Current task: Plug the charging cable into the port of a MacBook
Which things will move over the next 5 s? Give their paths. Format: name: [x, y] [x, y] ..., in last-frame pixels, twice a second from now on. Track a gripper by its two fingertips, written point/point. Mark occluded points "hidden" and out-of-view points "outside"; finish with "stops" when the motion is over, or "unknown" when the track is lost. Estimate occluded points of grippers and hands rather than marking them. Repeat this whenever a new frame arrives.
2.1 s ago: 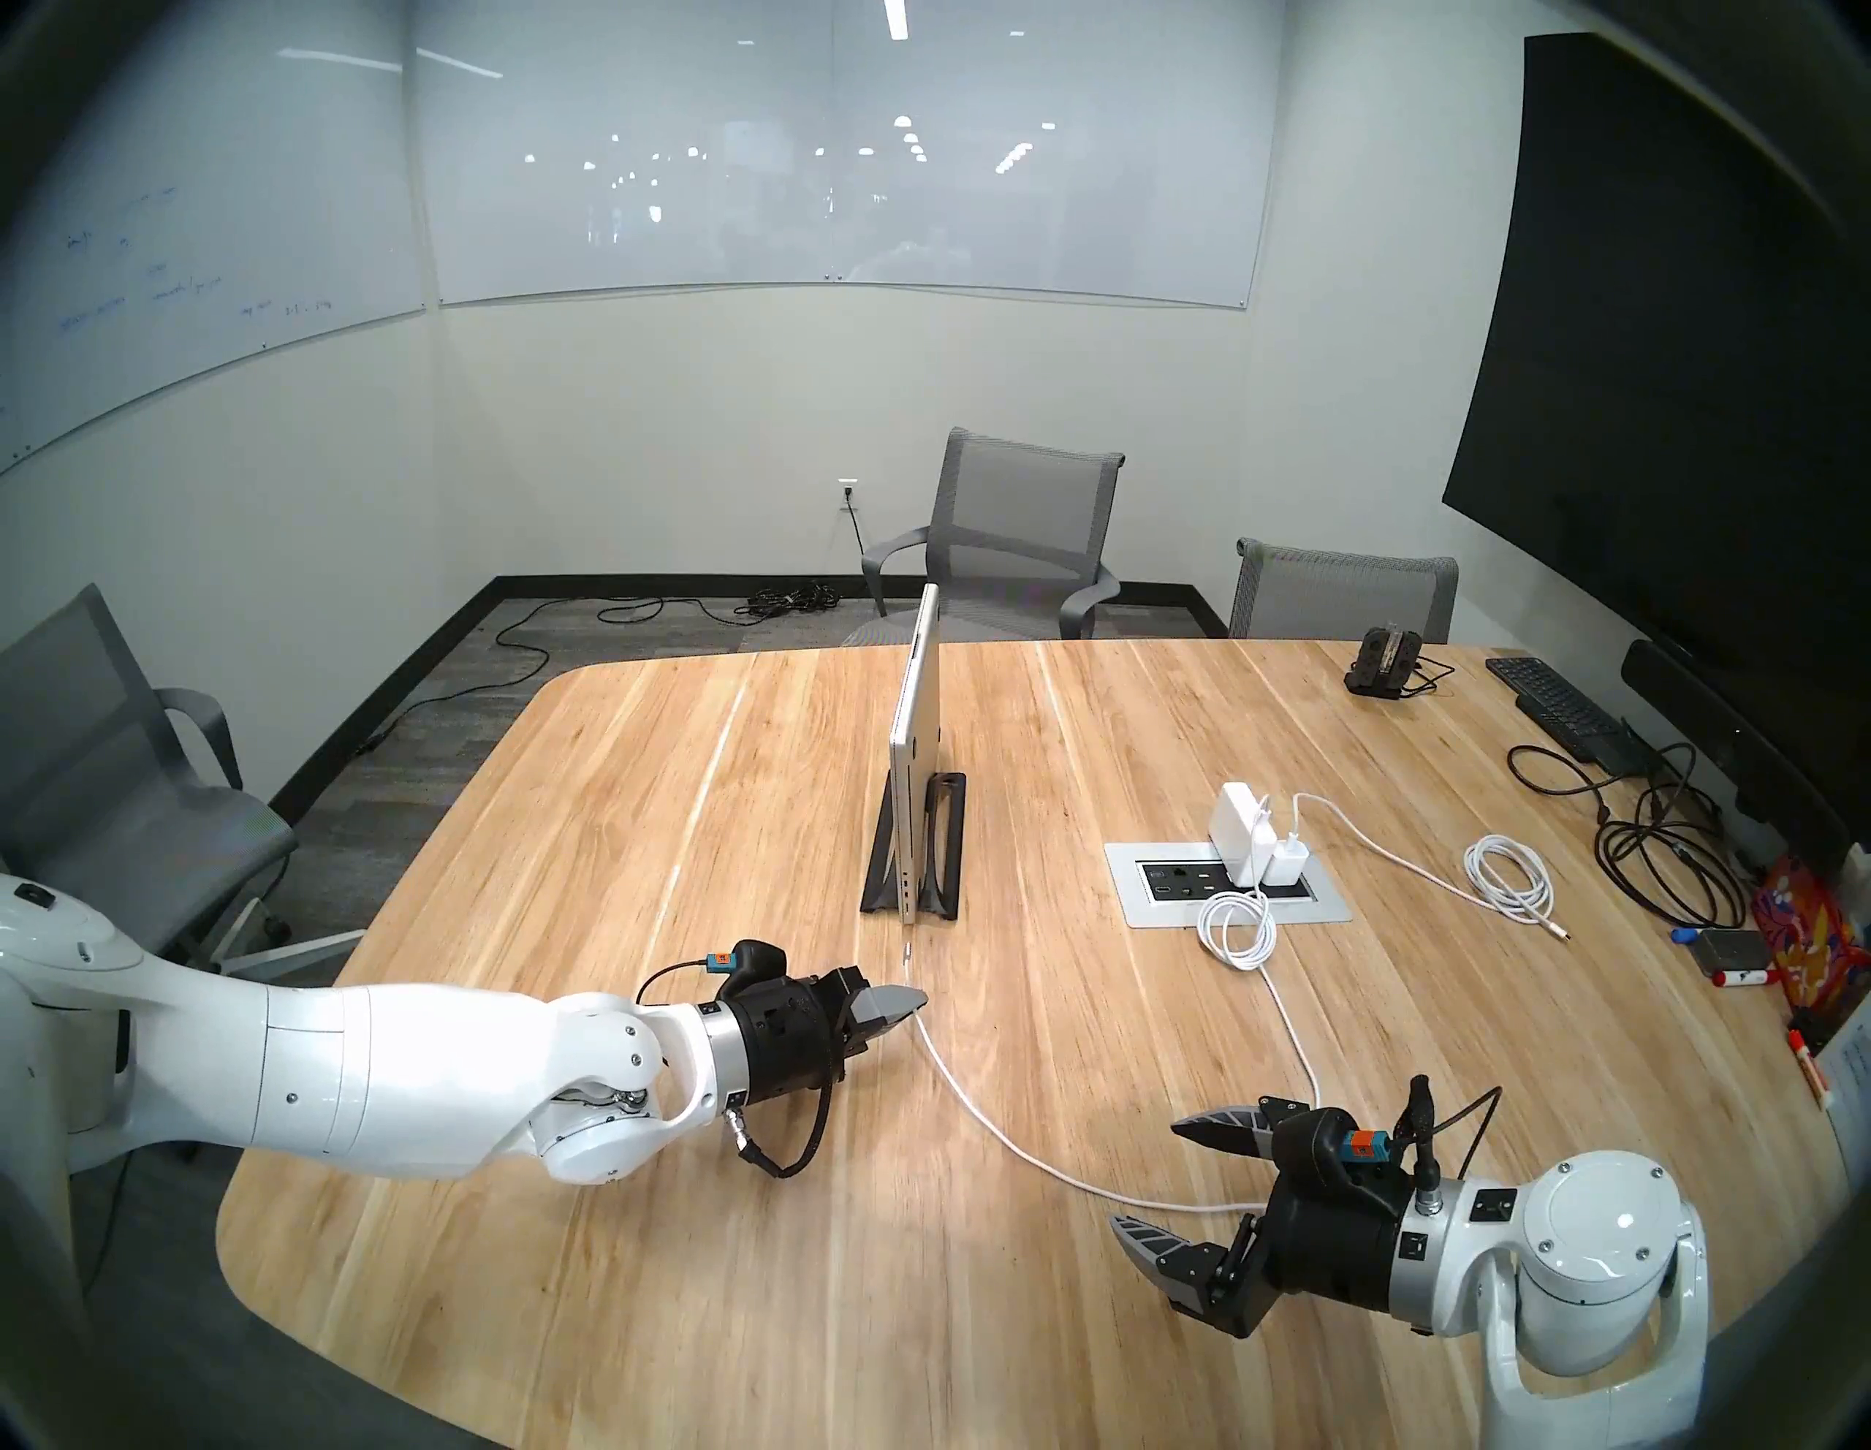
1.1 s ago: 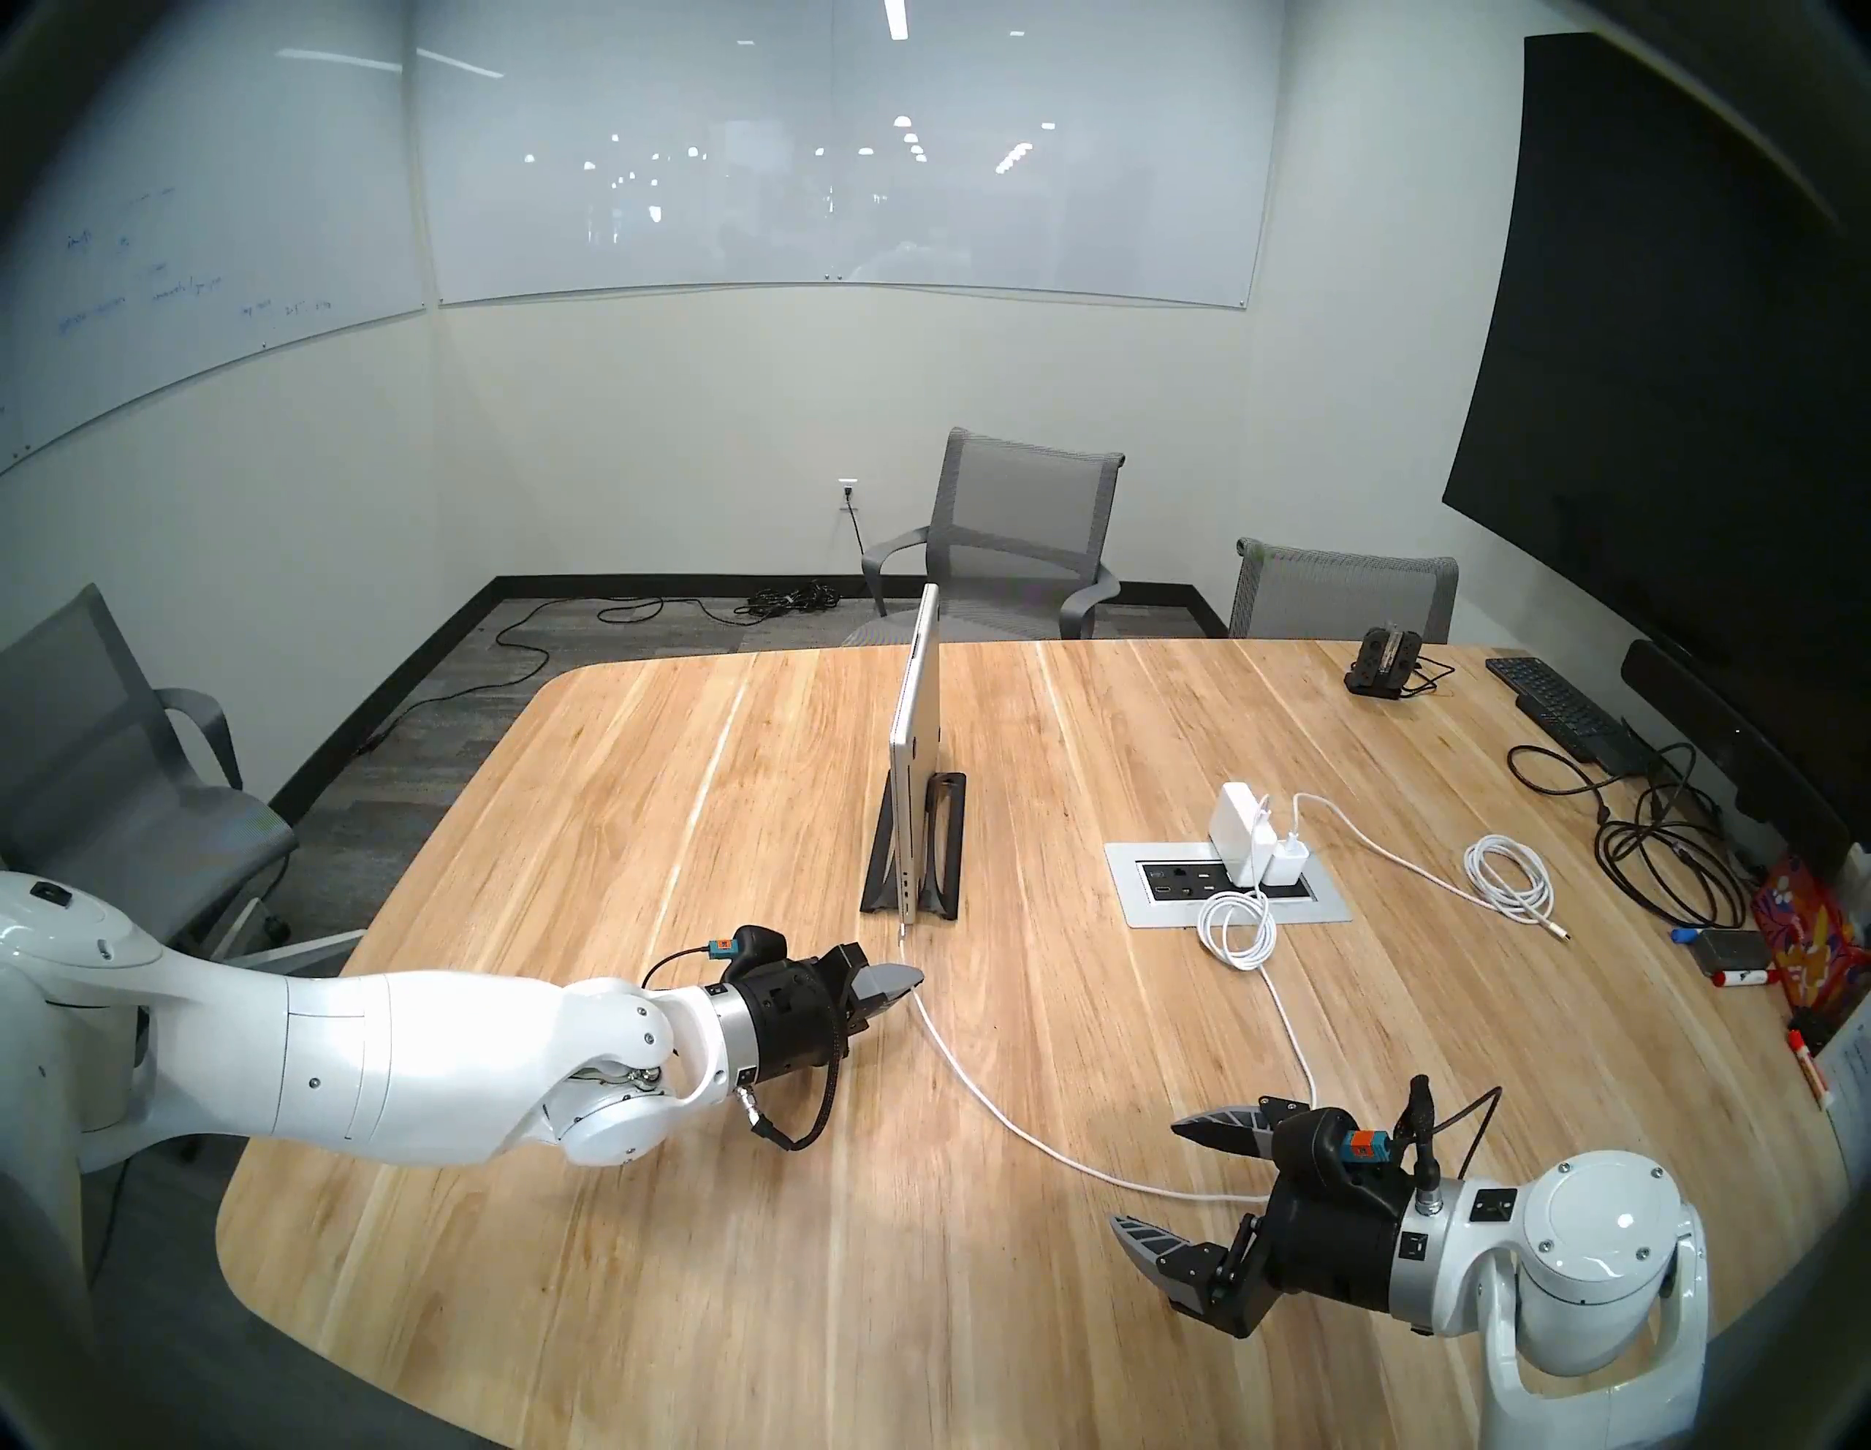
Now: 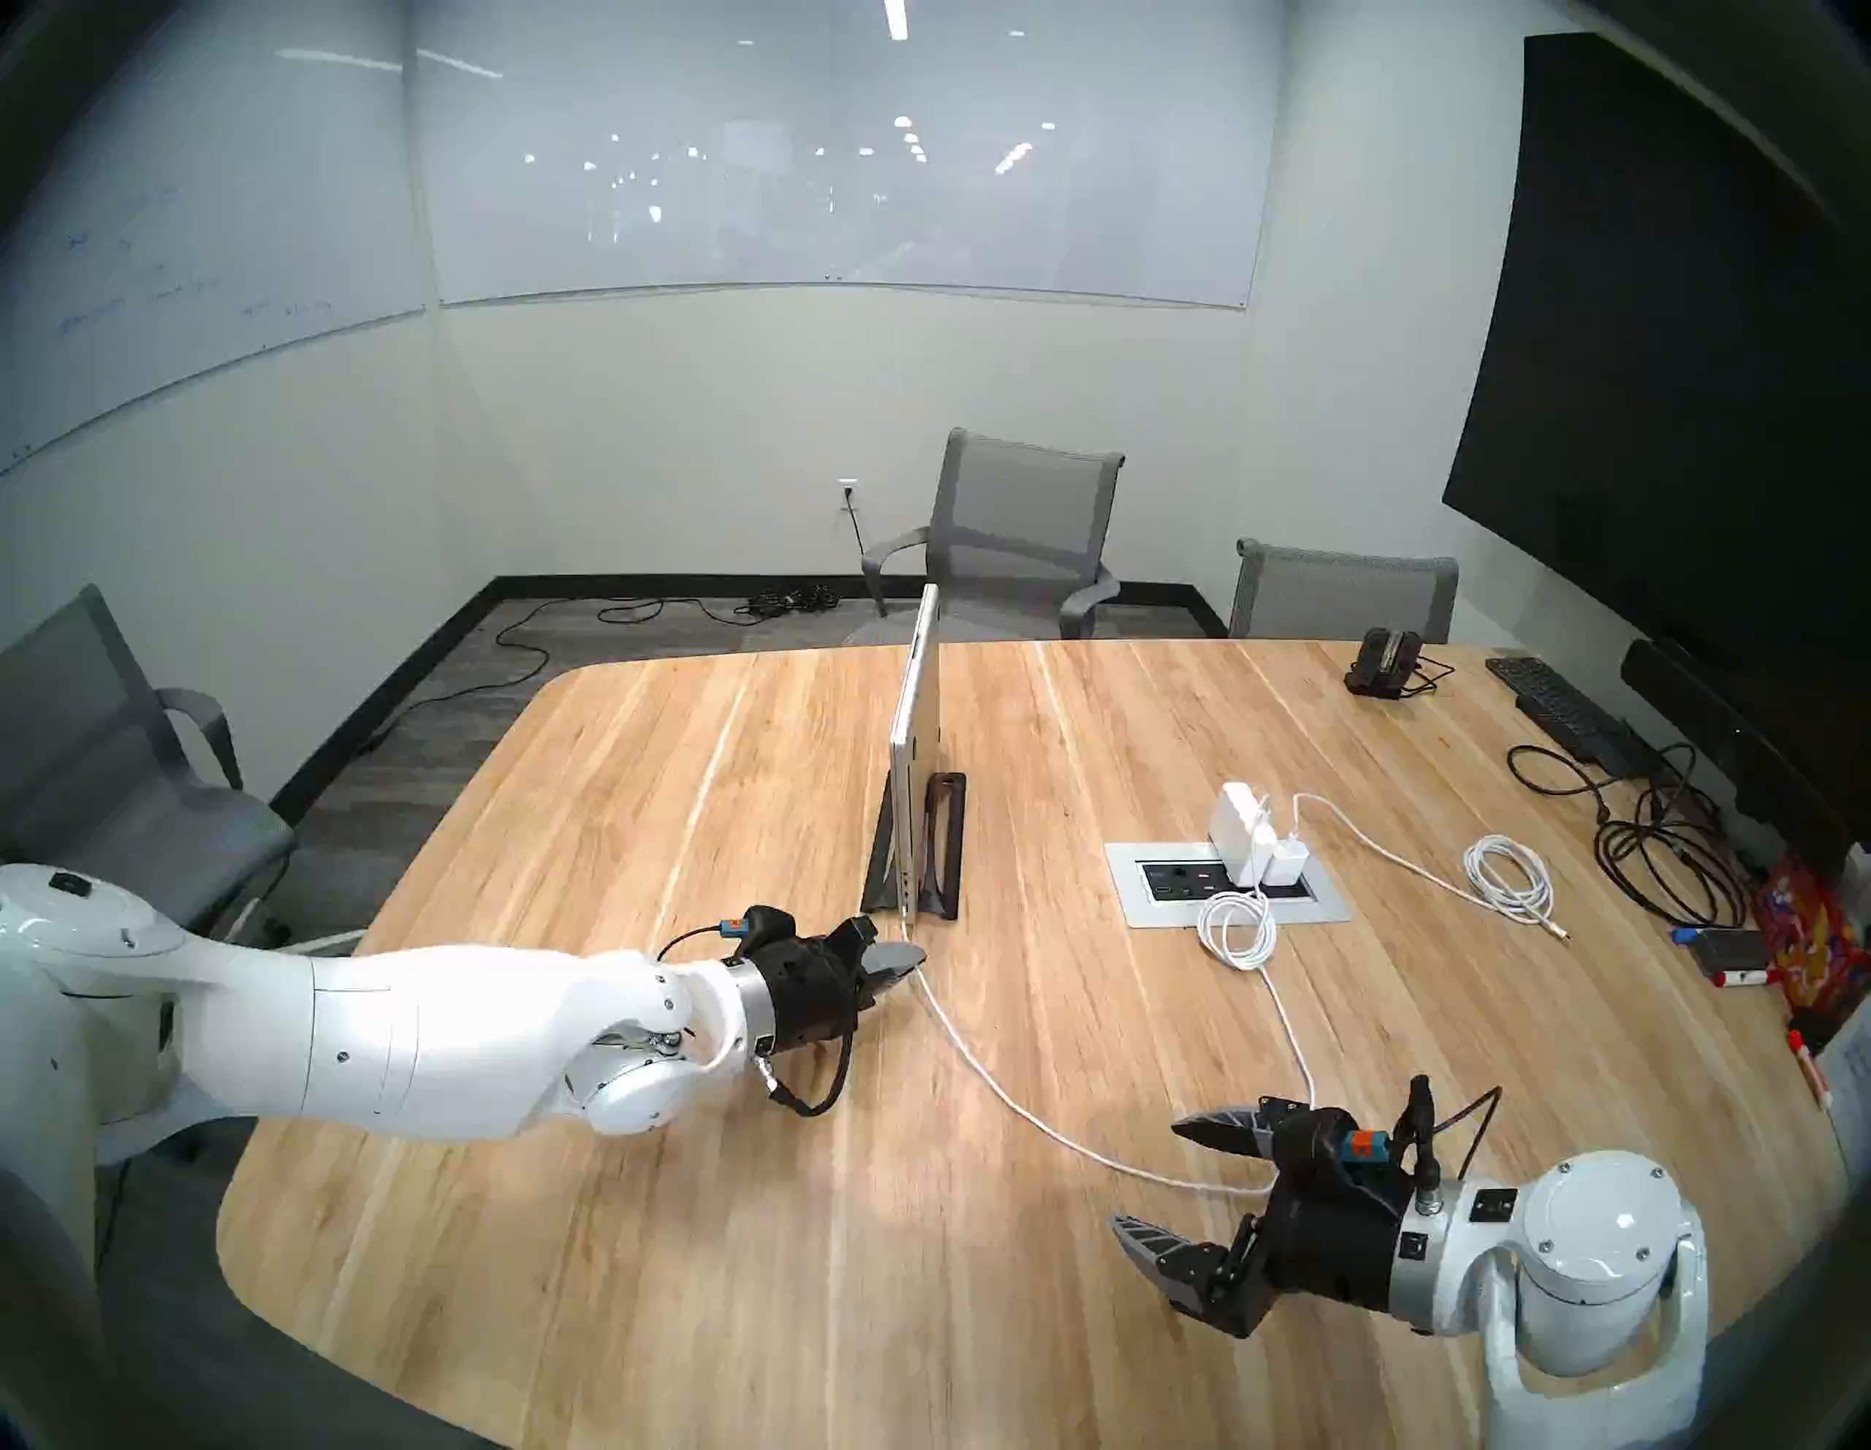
robot's left gripper: [926, 957]/[927, 955] [926, 955]/[927, 953] [935, 960]/[936, 958] [935, 955]/[935, 953] [934, 950]/[935, 947] [935, 948]/[937, 946] [935, 948]/[939, 942] [925, 957]/[953, 913] [927, 958]/[959, 918] [927, 962]/[963, 933] [908, 965]/[944, 946]

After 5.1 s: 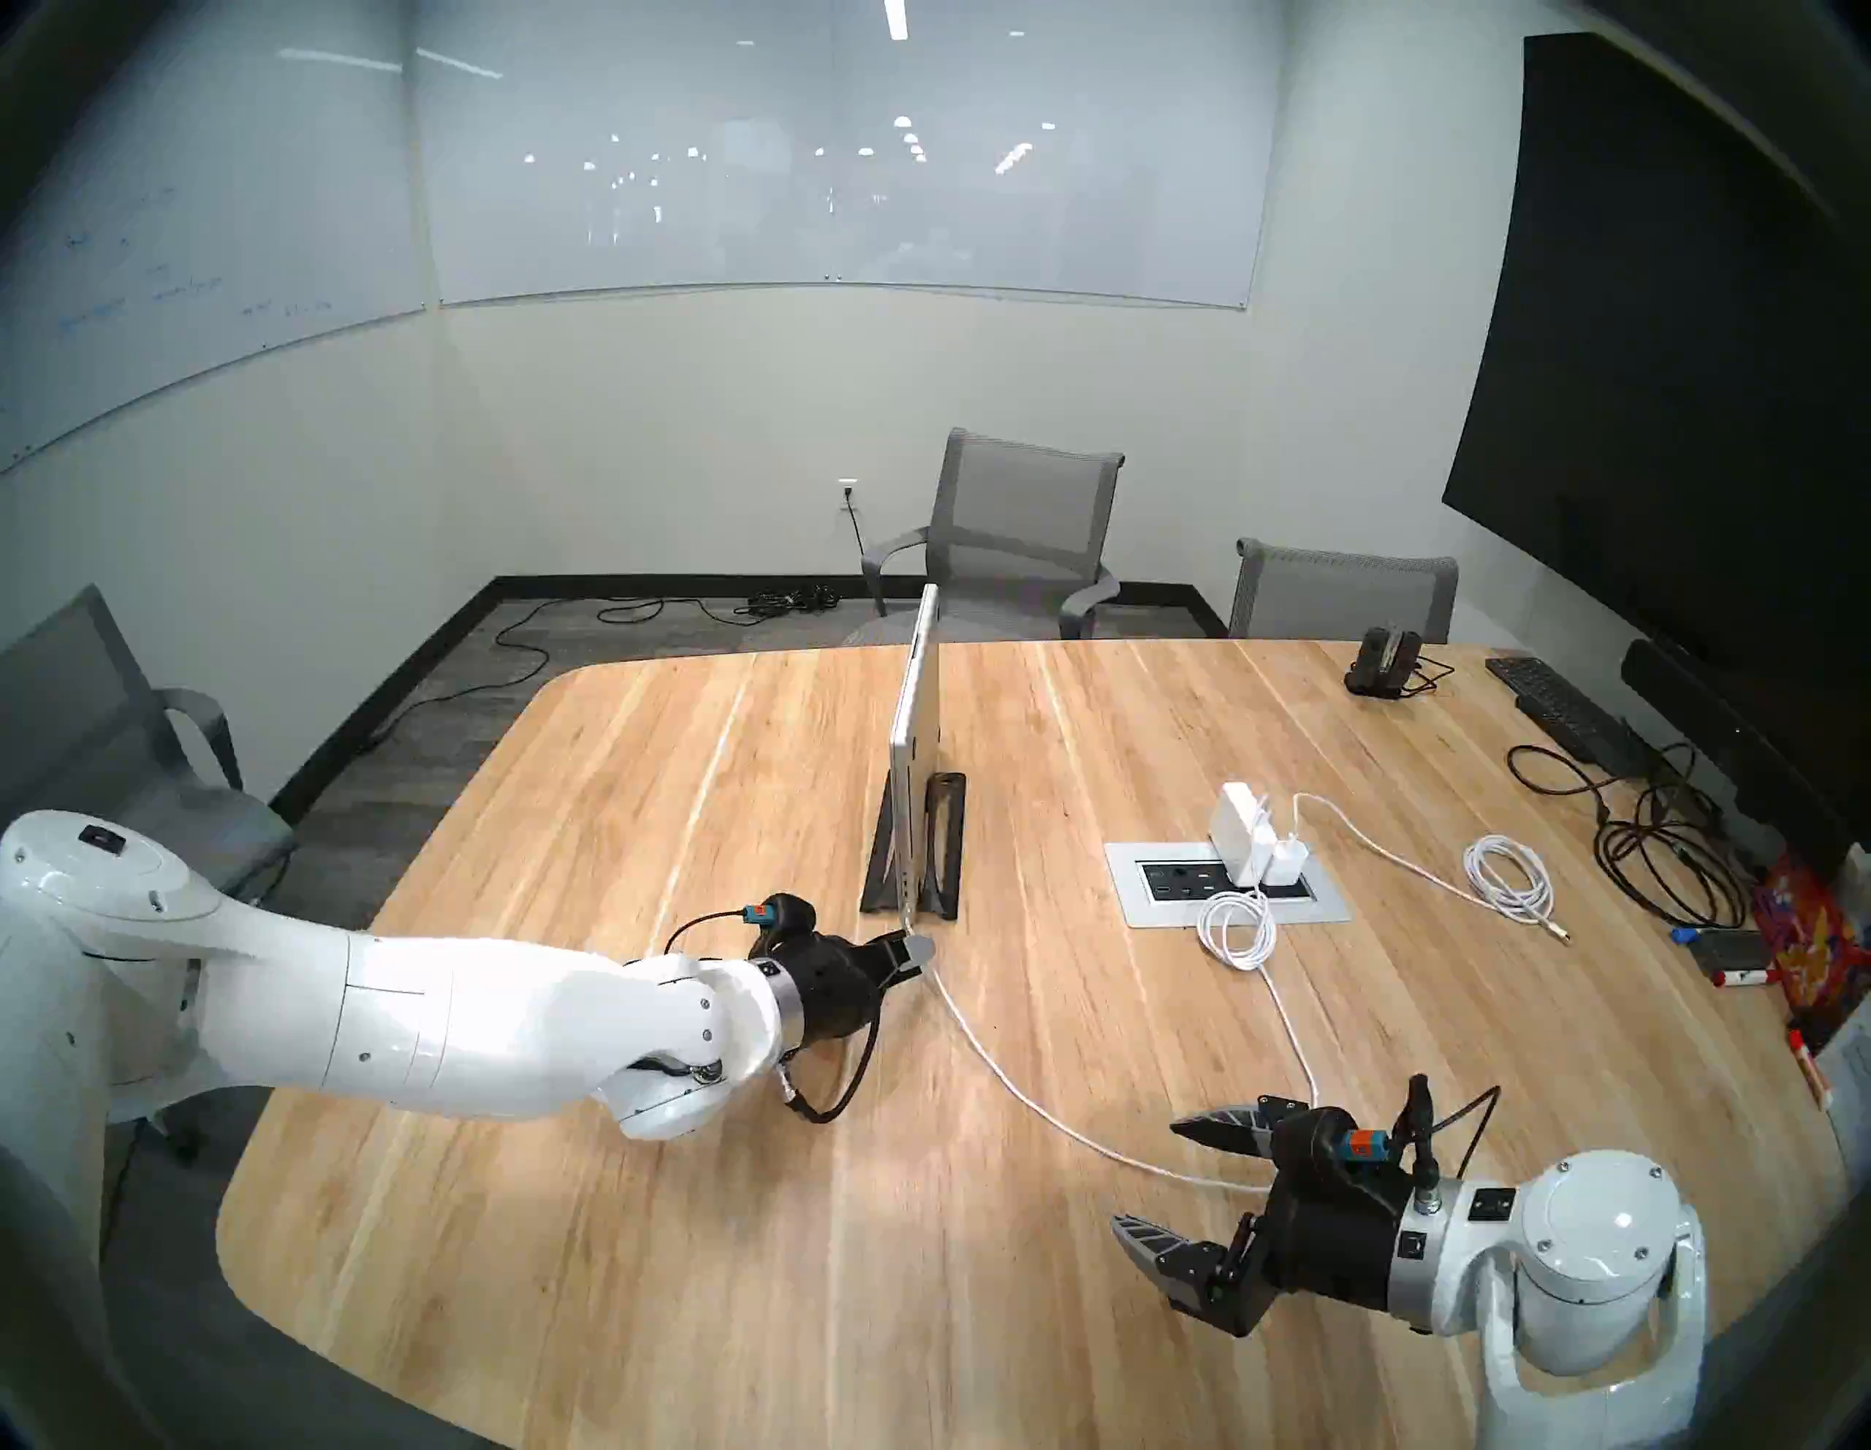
robot's left gripper: [901, 965]/[936, 947] [844, 960]/[879, 945] [819, 970]/[858, 961] [798, 994]/[852, 994] [787, 991]/[843, 983] [769, 963]/[838, 956] [752, 972]/[813, 934] [755, 972]/[804, 915] [777, 997]/[824, 939] [794, 1012]/[842, 957] [819, 1012]/[868, 960]

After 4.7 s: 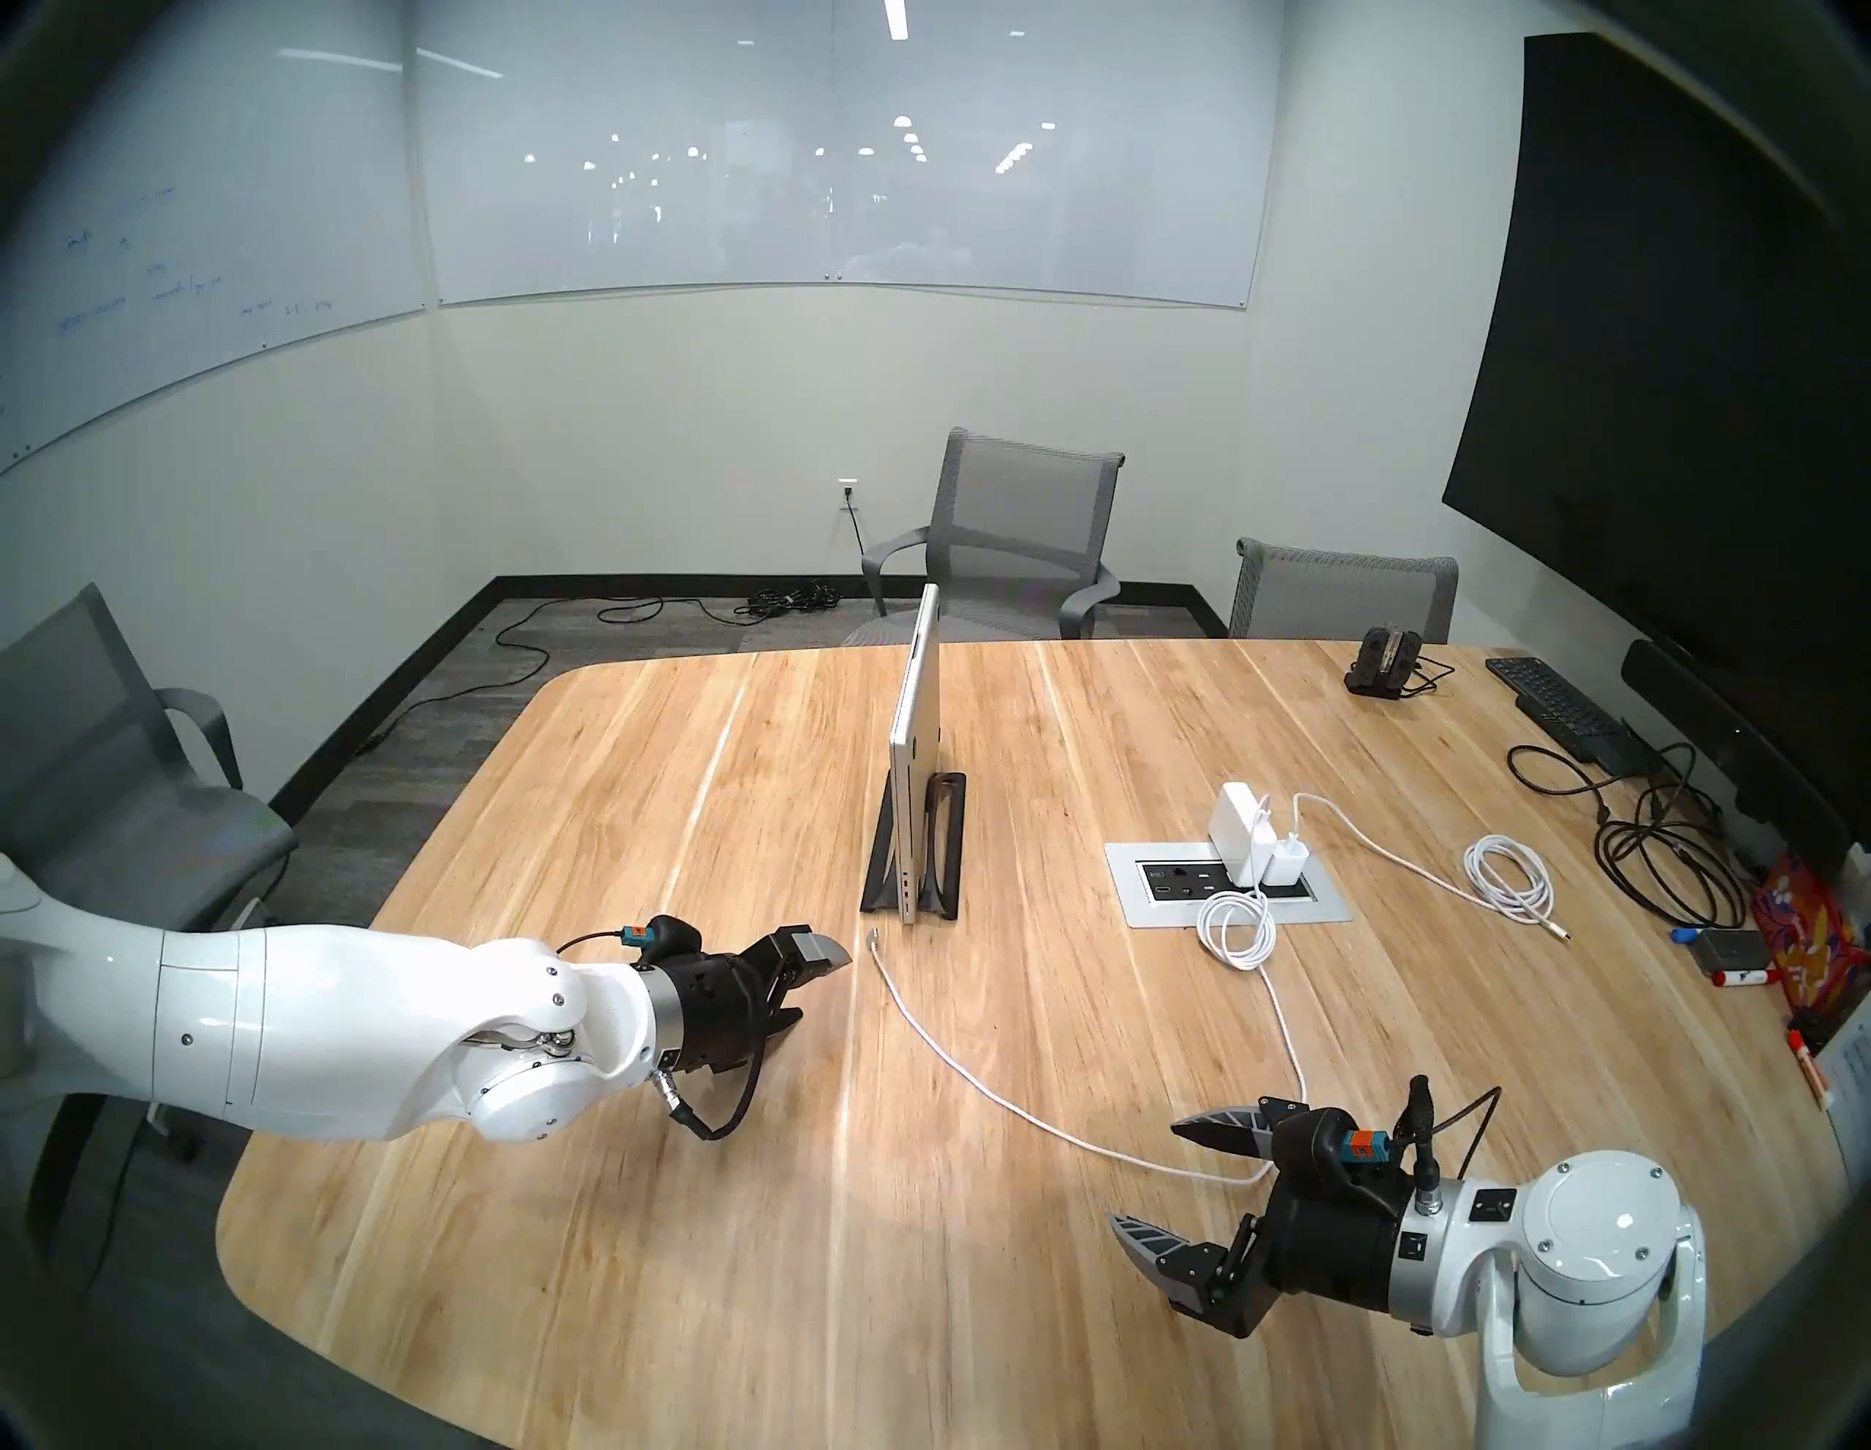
robot's left gripper: [804, 1015]/[853, 961] [828, 1005]/[878, 954] [860, 986]/[910, 938] [879, 981]/[928, 936] [891, 990]/[940, 946] [905, 989]/[925, 971] stops

